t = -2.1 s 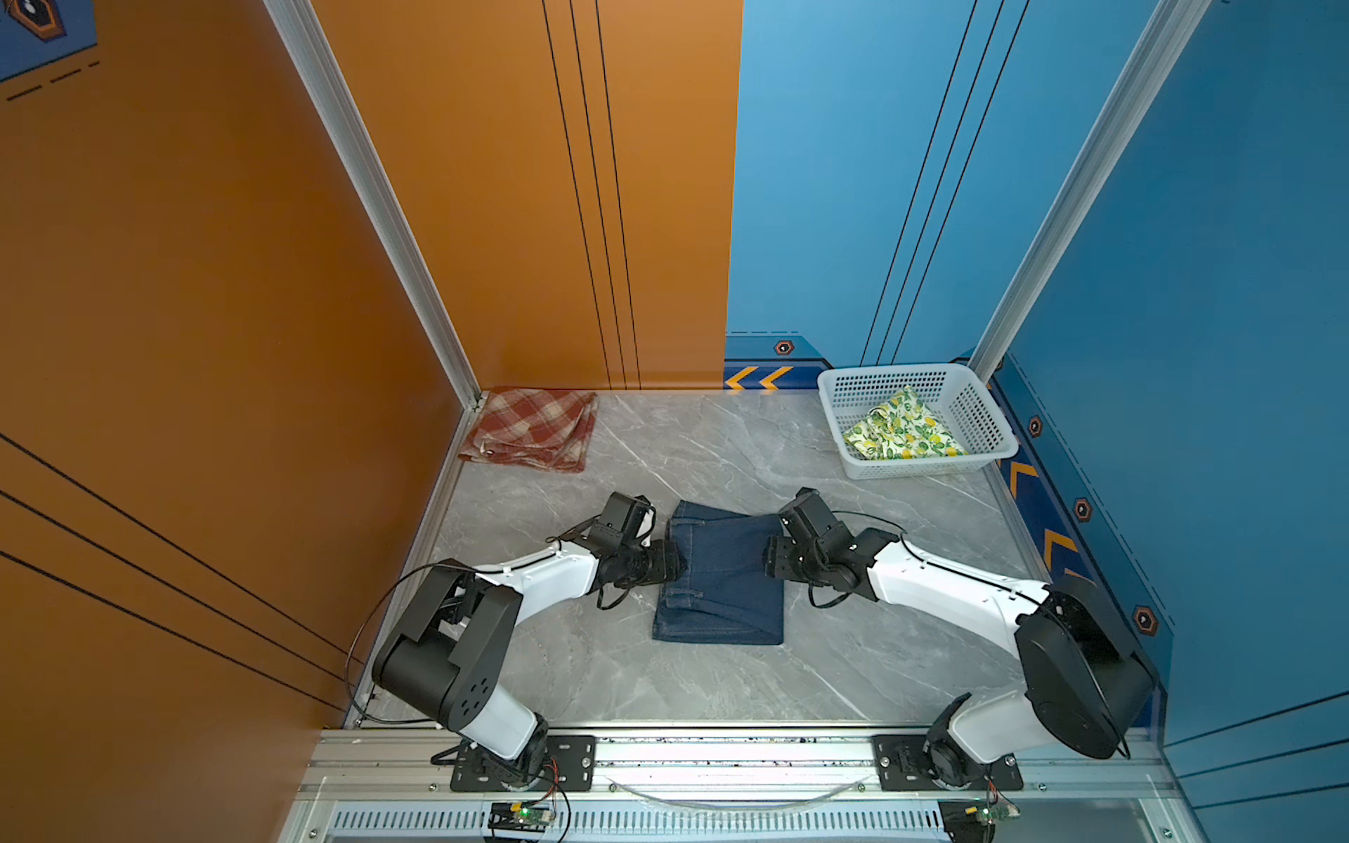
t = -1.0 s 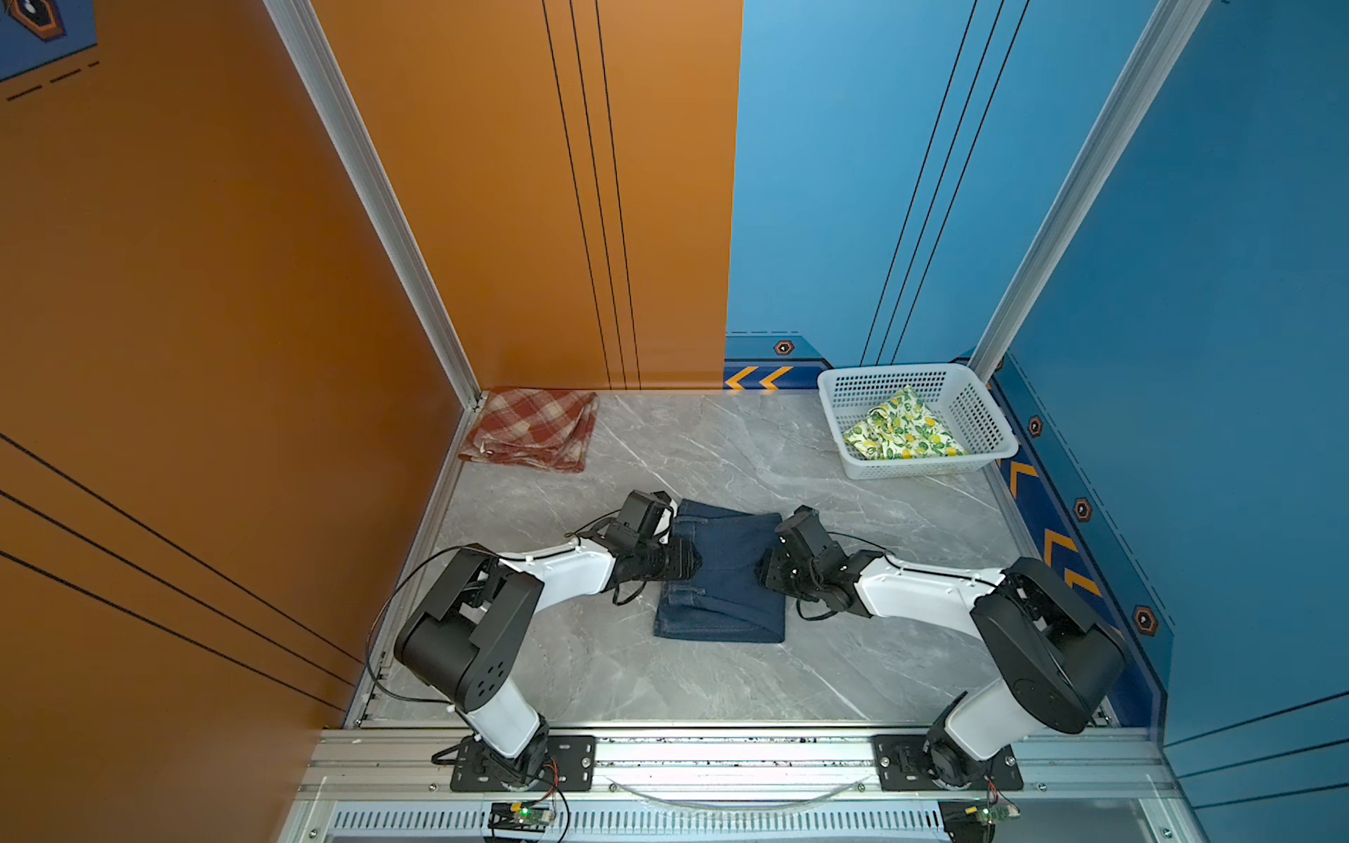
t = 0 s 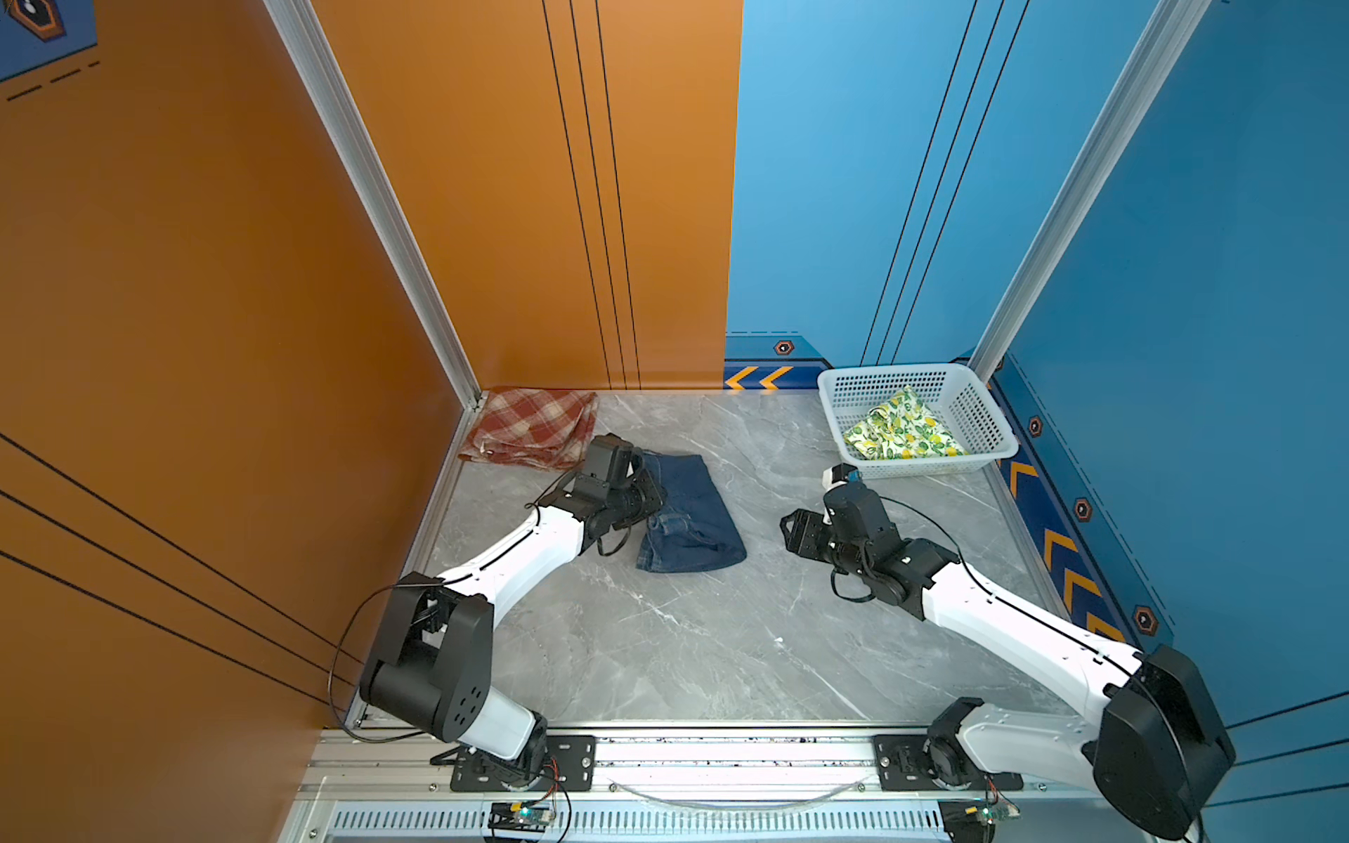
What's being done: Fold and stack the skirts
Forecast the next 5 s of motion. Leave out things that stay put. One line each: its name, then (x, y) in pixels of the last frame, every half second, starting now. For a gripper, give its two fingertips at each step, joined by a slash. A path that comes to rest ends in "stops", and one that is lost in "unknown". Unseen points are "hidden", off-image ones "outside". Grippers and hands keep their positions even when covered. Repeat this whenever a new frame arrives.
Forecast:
blue denim skirt: (683, 516) (637, 428) (565, 396) (546, 400) (544, 419) stops
lemon print skirt: (902, 430) (902, 430) (902, 430) (902, 430) (902, 430) (902, 430) (900, 432) (890, 380) (850, 340) (712, 528) (683, 590)
robot's left gripper: (659, 495)/(664, 492) (617, 410)/(622, 405) (546, 379)/(549, 374) (522, 384)/(524, 379) (512, 446)/(519, 413) (498, 456)/(525, 419) (515, 458)/(557, 432) (597, 466)/(646, 461) (596, 473)/(643, 467) (553, 463)/(598, 446) (548, 472)/(591, 450)
robot's right gripper: (782, 523)/(810, 529) (782, 528)/(811, 533) (754, 510)/(784, 510) (747, 508)/(776, 506) (755, 500)/(792, 499) (863, 412)/(910, 425) (868, 409)/(903, 416) (906, 369)/(908, 369) (889, 263)/(891, 263) (818, 382)/(879, 378) (745, 548)/(790, 529)

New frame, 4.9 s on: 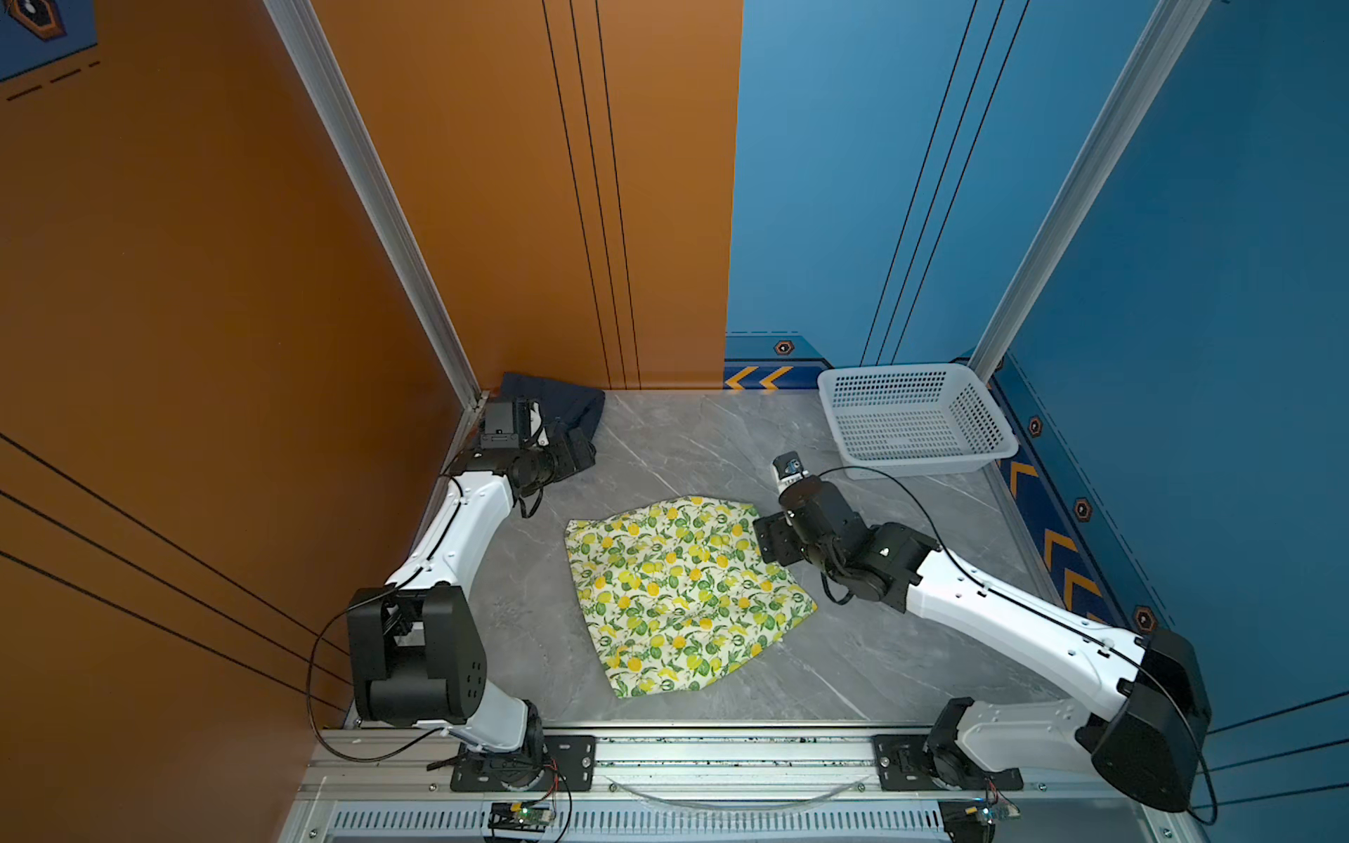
lemon print skirt: (683, 590) (683, 590) (711, 534) (758, 440) (709, 524) (689, 558) (689, 558) (689, 558) (689, 558) (682, 558) (673, 557)
robot's left gripper: (549, 470)/(592, 449) (551, 476)/(594, 454) (555, 479)/(597, 457) (549, 479)/(590, 456) (517, 483)/(556, 453) (553, 481)/(597, 462) (663, 516)/(699, 539) (664, 583)/(691, 606) (677, 610)/(679, 612) (637, 533)/(638, 533) (575, 571)/(577, 570)
robot's right gripper: (759, 522)/(806, 504) (742, 548)/(784, 537) (739, 514)/(740, 513) (751, 385)/(751, 385) (682, 550)/(710, 512) (757, 540)/(796, 526) (834, 518)/(872, 527) (831, 528)/(867, 536) (828, 531)/(865, 539) (770, 572)/(807, 565) (689, 644)/(723, 620)

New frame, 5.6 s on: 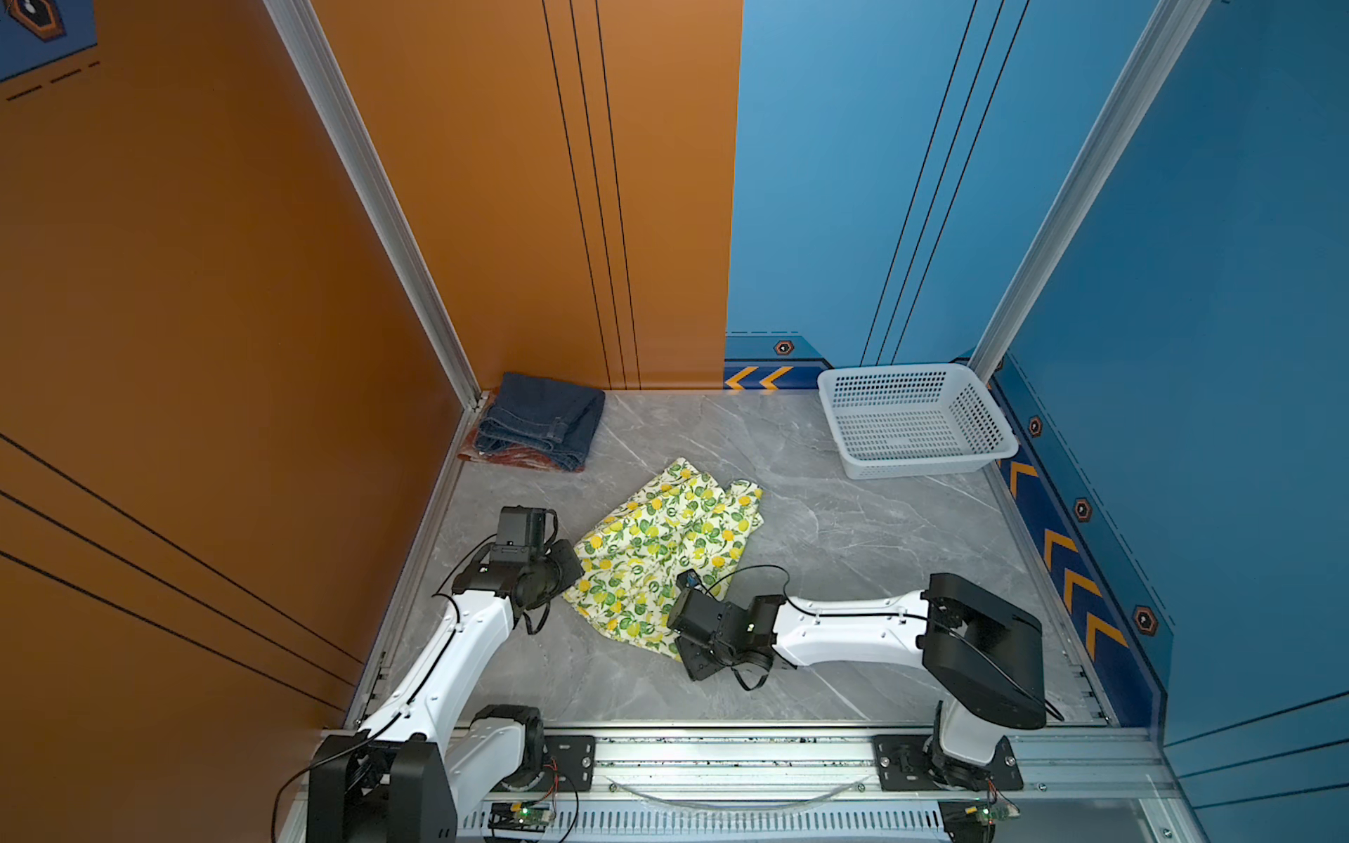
lemon print skirt: (662, 556) (669, 548) (692, 553) (698, 554) (705, 553) (716, 551) (723, 550) (723, 550) (721, 552) (701, 547) (677, 544)
robot's left gripper: (569, 569)/(570, 568) (572, 566)/(573, 565) (567, 618)/(591, 596) (580, 630)/(608, 613) (579, 618)/(604, 606) (581, 613)/(606, 602) (598, 624)/(626, 610) (623, 633)/(648, 622) (635, 631)/(637, 631) stops
robot's right gripper: (682, 655)/(711, 639) (720, 615)/(721, 615) (783, 610)/(810, 608) (785, 616)/(814, 618) (775, 627)/(779, 627) (829, 598)/(830, 598) (834, 604)/(834, 604) (834, 603)/(835, 603) (834, 602)/(835, 602) (804, 578)/(805, 578) (654, 570)/(674, 568)

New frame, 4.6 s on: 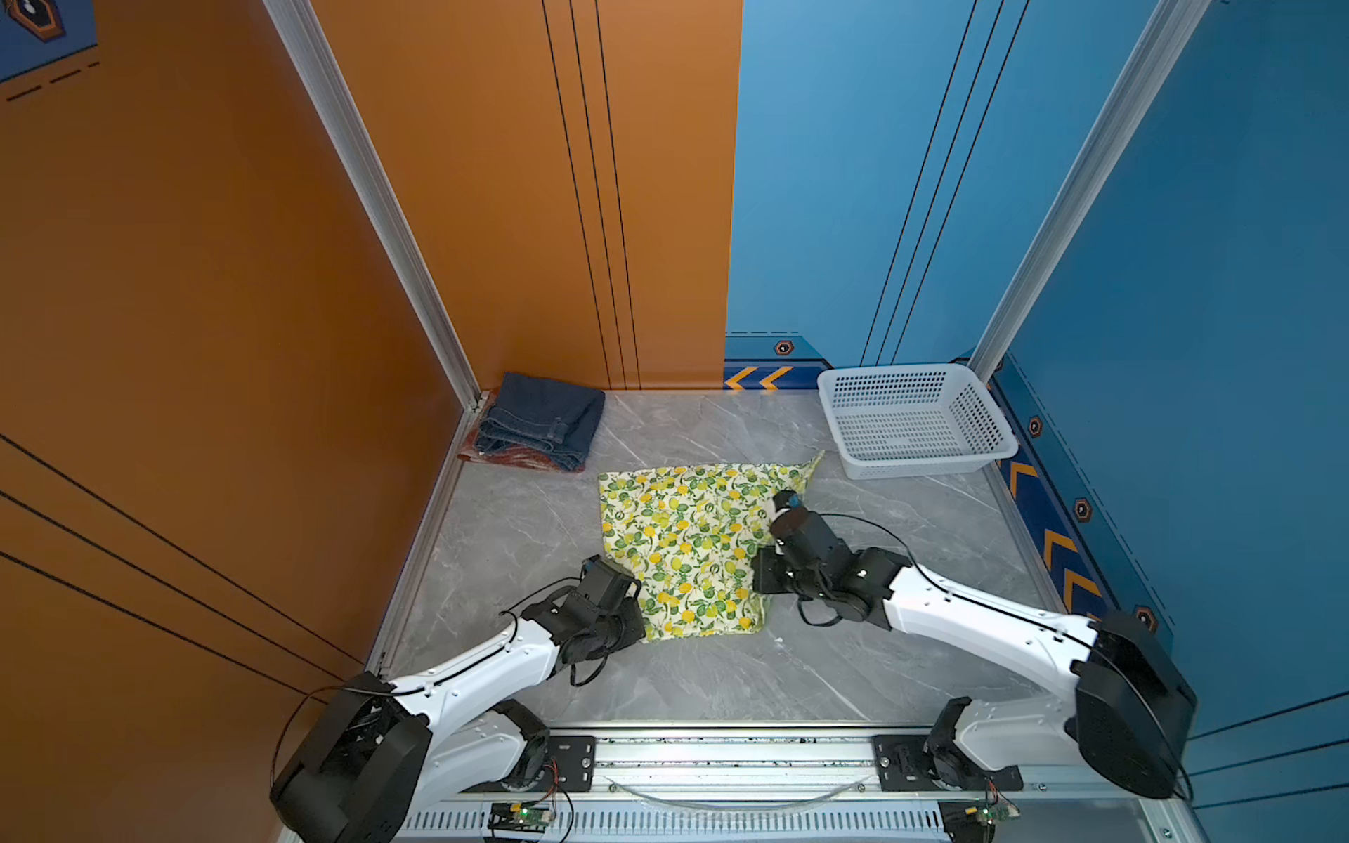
robot's left gripper: (634, 626)/(635, 625) (632, 625)/(633, 625) (670, 627)/(682, 625) (731, 613)/(773, 620) (616, 578)/(648, 561) (593, 576)/(611, 561) (598, 564)/(613, 551) (600, 551)/(615, 538) (605, 540)/(618, 529) stops
robot's right gripper: (753, 564)/(754, 564) (673, 557)/(703, 556) (779, 513)/(812, 523) (822, 514)/(862, 525) (716, 542)/(747, 532) (659, 534)/(679, 518) (648, 525)/(663, 512) (656, 513)/(657, 513) stops

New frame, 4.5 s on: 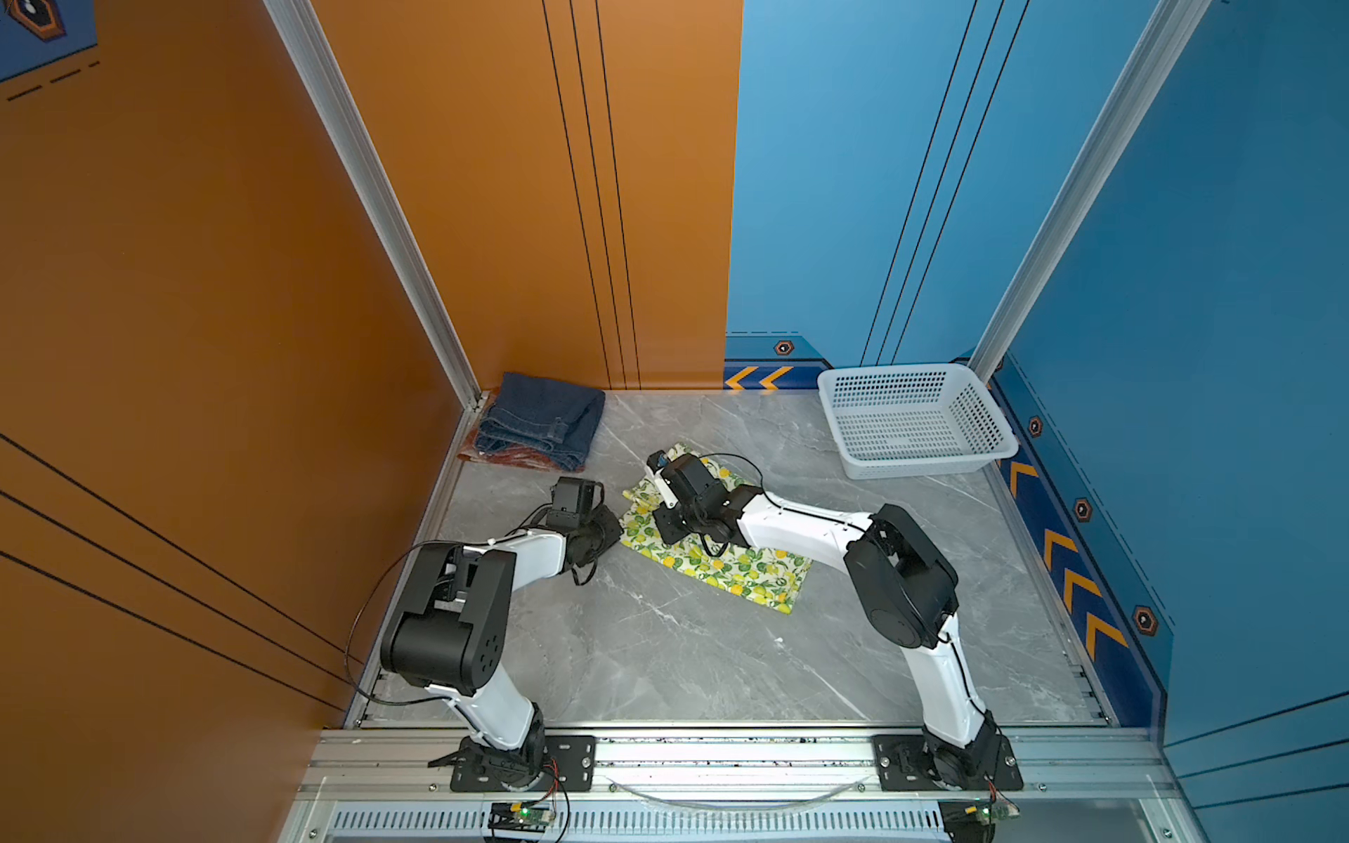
robot's left gripper: (610, 534)/(616, 529) (613, 533)/(613, 532) (613, 533)/(614, 532) (600, 546)/(611, 536) (606, 547)/(624, 534) (644, 537)/(665, 530) (606, 549)/(628, 537) (625, 538)/(628, 537) (628, 526)/(629, 526) (623, 531)/(624, 531) (607, 512)/(619, 504)
robot's right gripper: (660, 514)/(661, 513) (661, 517)/(662, 516) (660, 540)/(661, 539) (684, 530)/(707, 519) (750, 542)/(780, 541) (773, 556)/(803, 559) (799, 572)/(830, 577) (800, 578)/(832, 582) (789, 593)/(821, 592) (788, 596)/(820, 594) (785, 575)/(817, 574)

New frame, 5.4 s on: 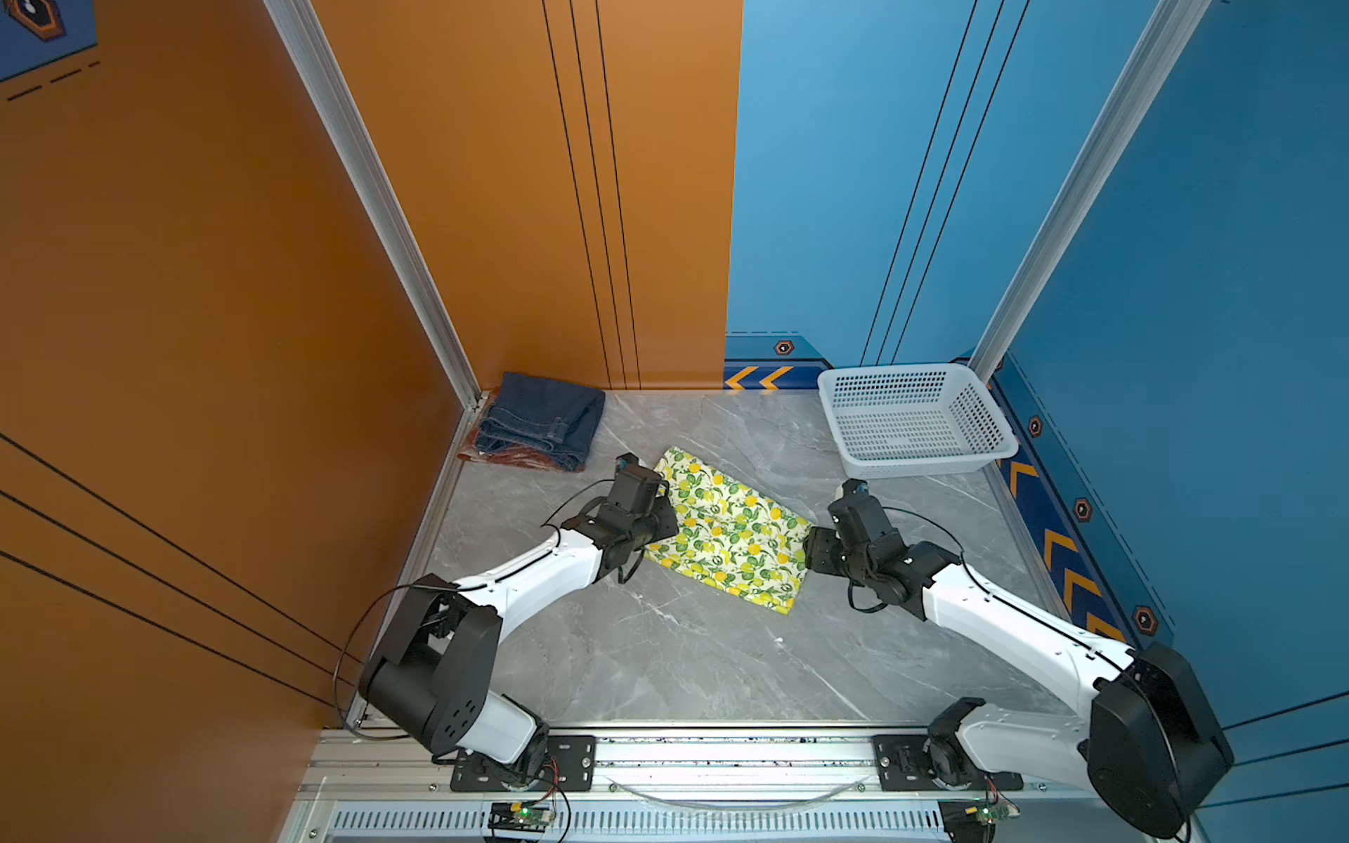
robot's left gripper: (660, 515)/(669, 512) (714, 548)/(718, 547) (708, 560)/(710, 560) (707, 561)/(709, 561) (706, 561)/(709, 560) (716, 537)/(725, 535) (756, 504)/(762, 501) (778, 495)/(783, 492) (768, 493)/(772, 490) (731, 473)/(734, 471) (697, 458)/(700, 455)
robot's right gripper: (805, 543)/(837, 548) (811, 527)/(840, 535) (782, 523)/(808, 529) (783, 523)/(797, 526) (788, 511)/(802, 513) (794, 524)/(806, 526) (794, 523)/(800, 524) (793, 539)/(794, 539) (795, 539)/(796, 539) (802, 539)/(803, 540) (814, 540)/(815, 540)

